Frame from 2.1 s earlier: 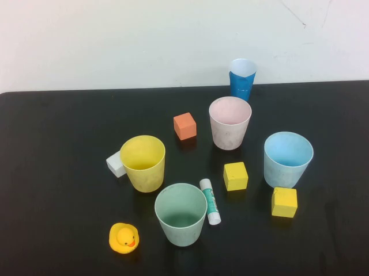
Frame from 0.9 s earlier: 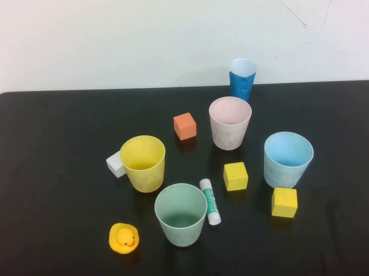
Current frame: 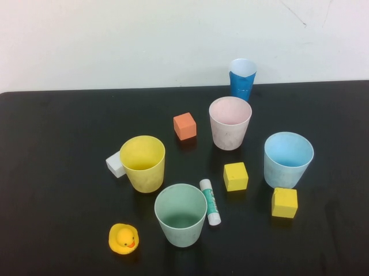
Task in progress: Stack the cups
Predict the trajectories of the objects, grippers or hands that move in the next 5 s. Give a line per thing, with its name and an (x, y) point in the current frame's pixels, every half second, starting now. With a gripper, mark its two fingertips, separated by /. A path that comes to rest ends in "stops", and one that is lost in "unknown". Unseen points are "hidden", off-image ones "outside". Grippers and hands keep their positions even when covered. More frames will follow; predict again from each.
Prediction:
yellow plastic cup: (144, 163) (144, 163) (144, 163) (143, 163) (143, 162) (152, 173) (167, 191) (179, 206) (179, 207) stops
robot's left gripper: outside outside (57, 143)/(59, 144) (127, 118)/(151, 130) (126, 150)/(138, 156) (159, 138)/(160, 138) (165, 165)/(165, 166) (152, 138)/(160, 145) (47, 57)/(47, 58) outside outside
robot's right gripper: outside outside outside outside outside outside outside outside (345, 172)/(349, 161) (299, 141)/(309, 122) (289, 144)/(290, 143)

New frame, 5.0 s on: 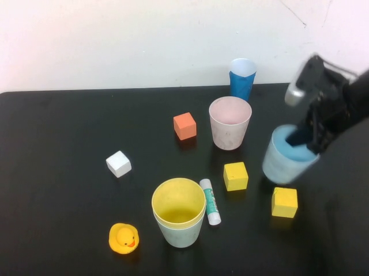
light blue plastic cup: (289, 155) (263, 127) (238, 98) (228, 113) (229, 115) (226, 100) (196, 60) (188, 122) (180, 184) (178, 197) (178, 197)
pink plastic cup: (229, 122) (230, 123) (230, 123) (228, 123) (229, 121) (223, 107) (192, 70) (186, 131) (180, 191) (179, 204) (179, 204)
robot's right gripper: (289, 144)/(290, 143) (232, 58)/(232, 57) (239, 86)/(240, 83) (235, 90)/(246, 79) (216, 111)/(223, 98) (217, 124)/(218, 120) (167, 78)/(168, 73) (176, 202)/(176, 196) (167, 219)/(169, 203) (261, 9)/(262, 5) outside

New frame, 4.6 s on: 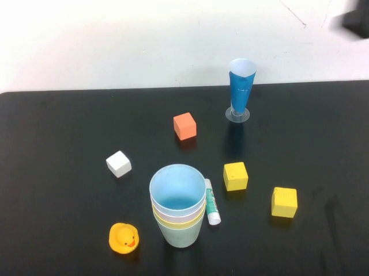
robot's left gripper: outside outside (9, 250)/(9, 251) (9, 252)/(9, 252) outside outside stops
robot's right gripper: outside (360, 166)/(360, 166) outside outside outside outside outside outside outside outside outside

